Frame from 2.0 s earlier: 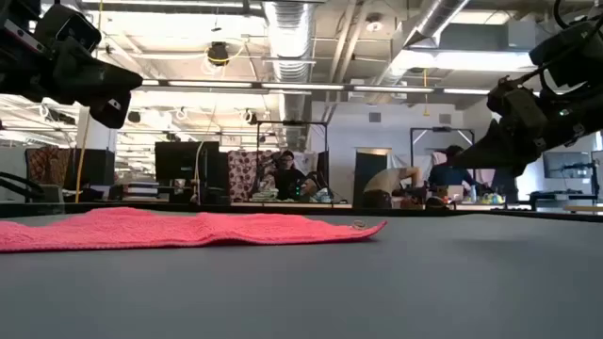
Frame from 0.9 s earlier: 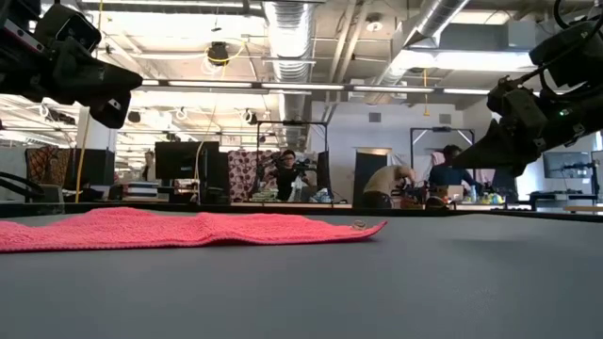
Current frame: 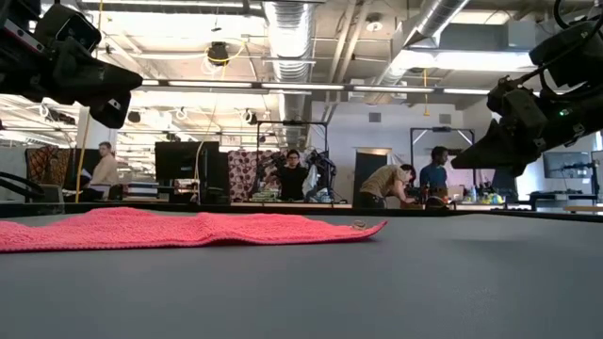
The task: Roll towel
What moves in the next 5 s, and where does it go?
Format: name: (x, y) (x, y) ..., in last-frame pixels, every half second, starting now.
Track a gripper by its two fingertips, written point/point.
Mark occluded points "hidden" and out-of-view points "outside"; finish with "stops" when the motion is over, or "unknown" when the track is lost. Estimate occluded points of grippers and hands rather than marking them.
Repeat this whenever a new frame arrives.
pink towel: (179, 230) (179, 230) (179, 230) (179, 230) (179, 230) (179, 230) (179, 230) (179, 230) (179, 230) (174, 213) (171, 203)
robot's left gripper: (138, 80)/(138, 80) (138, 80)/(138, 80) (142, 81)/(142, 81) (153, 84)/(152, 84) (173, 100)/(173, 100) (260, 102)/(260, 102) (366, 157)/(364, 155) (366, 220)/(370, 217) (333, 246)/(332, 249) (288, 224)/(288, 224) (225, 182)/(225, 182)
robot's right gripper: (453, 164)/(453, 165) (453, 164)/(453, 165) (445, 146)/(445, 147) (425, 74)/(425, 76) (324, 99)/(324, 103) (357, 112)/(352, 116) (384, 105)/(379, 108) (397, 108)/(390, 110) (394, 104)/(387, 106) (388, 109)/(382, 110) (335, 174)/(329, 168)

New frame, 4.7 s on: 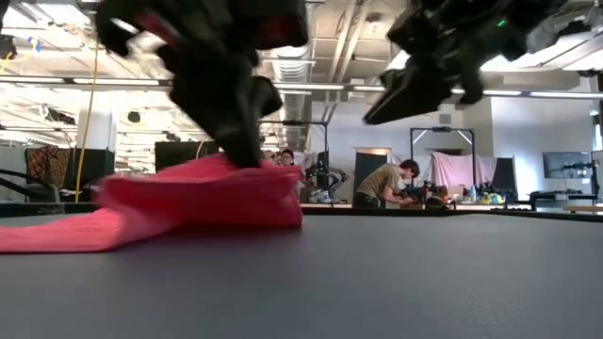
pink towel: (171, 205) (171, 202) (171, 198) (187, 192) (226, 184) (264, 175) (274, 178) (248, 196) (243, 208) (253, 216) (263, 224)
robot's left gripper: (255, 177)/(255, 177) (223, 181)/(223, 181) (222, 180)/(222, 180) (259, 60)/(259, 60) outside (295, 1)/(295, 1) (239, 114)/(239, 114) (224, 133)/(224, 133) (187, 183)/(170, 174) (230, 160)/(205, 145) (231, 212)/(211, 206)
robot's right gripper: (365, 121)/(360, 120) (322, 193)/(314, 185) (310, 234)/(298, 225) (342, 184)/(342, 184) (392, 57)/(392, 57) (386, 68)/(386, 68) (351, 152)/(351, 152) (378, 181)/(378, 181) (383, 211)/(383, 211) (389, 211)/(387, 210) (389, 182)/(386, 183)

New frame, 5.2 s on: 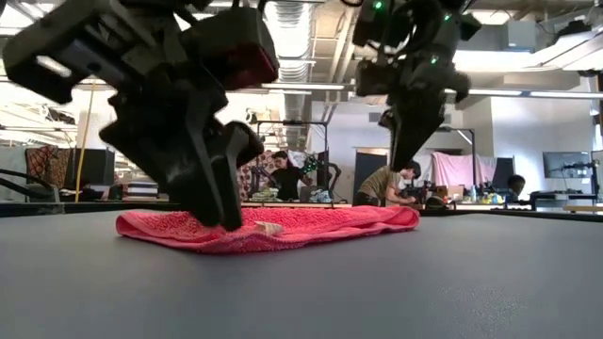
pink towel: (267, 227) (267, 227) (267, 227) (267, 227) (267, 227) (268, 227) (264, 225) (262, 232) (262, 234) (268, 238) (242, 244)
robot's left gripper: (234, 229)/(219, 227) (244, 238)/(241, 238) (256, 188)/(247, 183) (239, 206)/(230, 206) (234, 235)/(226, 238) (241, 225)/(241, 225) (280, 169)/(280, 169) (263, 222)/(258, 218) (264, 160)/(257, 153) (206, 265)/(198, 266) (162, 274)/(154, 267)
robot's right gripper: (397, 165)/(394, 167) (416, 146)/(410, 148) (422, 188)/(417, 188) (418, 193)/(413, 191) (417, 193)/(412, 191) (419, 193)/(414, 192) (423, 195)/(418, 193) (408, 185)/(403, 185) (387, 188)/(385, 188) (392, 217)/(391, 216) (351, 218)/(350, 216)

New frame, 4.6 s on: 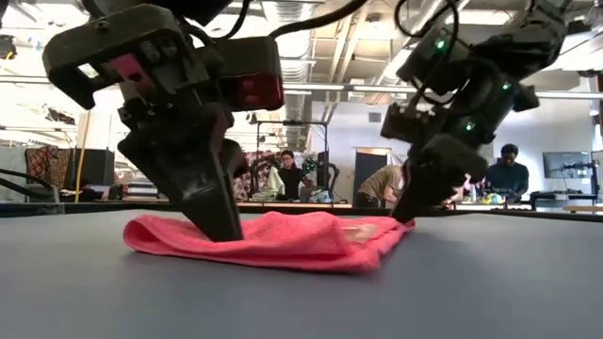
pink towel: (269, 239) (235, 245) (200, 250) (184, 251) (180, 249) (178, 252) (171, 233) (159, 228) (156, 230) (185, 237) (231, 241)
robot's left gripper: (206, 268)/(199, 268) (155, 263)/(146, 253) (271, 177)/(268, 171) (250, 222)/(249, 223) (230, 239)/(229, 239) (200, 239)/(200, 239) (210, 193)/(210, 193) (196, 174)/(194, 172) (229, 150)/(229, 147) (210, 175)/(209, 173) (208, 177)/(207, 175)
robot's right gripper: (388, 225)/(387, 224) (348, 204)/(347, 202) (370, 170)/(365, 174) (370, 191)/(358, 196) (285, 203)/(277, 211) (296, 279)/(288, 281) (304, 24)/(294, 42) (293, 126)/(291, 135) (190, 202)/(192, 210) (238, 258)/(241, 263) (310, 87)/(306, 102)

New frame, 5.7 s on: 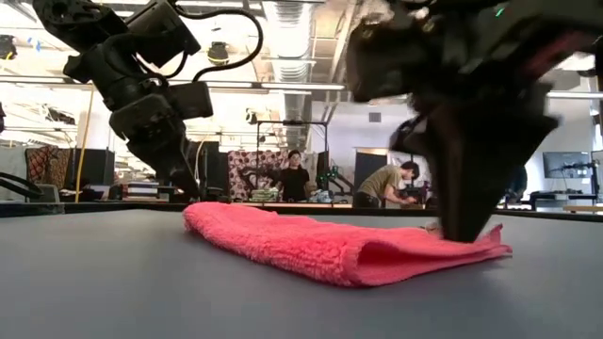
pink towel: (337, 246) (337, 246) (338, 246) (343, 245) (345, 237) (341, 231) (350, 244) (356, 240) (340, 235) (325, 233) (319, 233)
robot's left gripper: (199, 193)/(198, 192) (181, 222)/(172, 223) (196, 216)/(188, 222) (219, 231)/(209, 241) (231, 201)/(231, 201) (205, 175)/(204, 176) (210, 177)/(200, 183) (211, 227)/(207, 232) (249, 202)/(247, 208) (256, 137)/(251, 129) (274, 219)/(269, 215)
robot's right gripper: (462, 240)/(450, 240) (449, 225)/(439, 224) (445, 224)/(435, 223) (429, 217)/(420, 218) (438, 258)/(432, 254) (446, 265)/(440, 261) (445, 266)/(438, 262) (407, 138)/(401, 142) (392, 200)/(390, 201) (333, 154)/(332, 156) (322, 203)/(322, 203)

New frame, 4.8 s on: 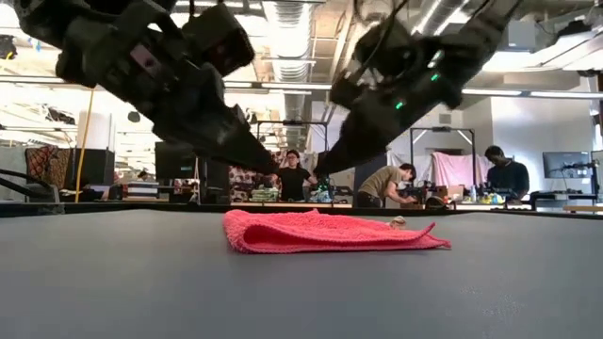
pink towel: (325, 233) (309, 233) (251, 234) (251, 234) (251, 234) (251, 234) (252, 234) (253, 235) (271, 235) (285, 233) (295, 231)
robot's left gripper: (276, 168)/(271, 163) (239, 240)/(232, 236) (167, 186)/(146, 174) (235, 134)/(234, 127) (232, 186)/(237, 176) (237, 213)/(245, 201) (240, 220)/(249, 209) (238, 223)/(243, 216) (241, 219)/(241, 219) (248, 214)/(248, 214) (255, 194)/(255, 194)
robot's right gripper: (315, 174)/(315, 175) (325, 220)/(325, 220) (325, 181)/(325, 182) (329, 178)/(337, 185) (333, 184)/(348, 198) (333, 185)/(350, 198) (328, 204)/(346, 218) (325, 209)/(339, 221) (329, 214)/(333, 217) (328, 213)/(333, 217) (339, 197)/(347, 203)

